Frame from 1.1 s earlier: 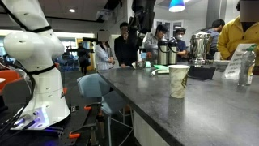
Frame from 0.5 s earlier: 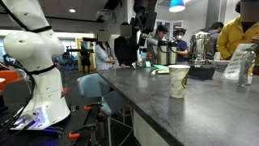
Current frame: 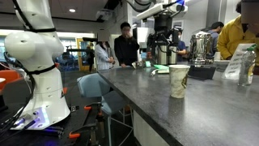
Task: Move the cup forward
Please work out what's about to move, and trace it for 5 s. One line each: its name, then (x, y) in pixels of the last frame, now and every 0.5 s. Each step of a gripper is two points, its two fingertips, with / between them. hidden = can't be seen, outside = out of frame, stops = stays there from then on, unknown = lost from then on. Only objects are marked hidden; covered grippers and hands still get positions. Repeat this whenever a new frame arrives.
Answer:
patterned paper cup: (178, 81) (178, 81) (178, 81) (179, 81) (181, 81) (183, 80) (182, 81) (176, 83) (170, 85) (166, 86) (166, 86)
gripper: (169, 56)/(154, 56) (180, 63)/(164, 62) (182, 70)/(166, 68) (177, 74)/(169, 73) (175, 73)/(173, 73) (180, 71)/(178, 70) (175, 72)/(173, 72) (165, 75)/(164, 74) (163, 77)/(161, 76) (164, 76)/(161, 76) (171, 72)/(160, 71)

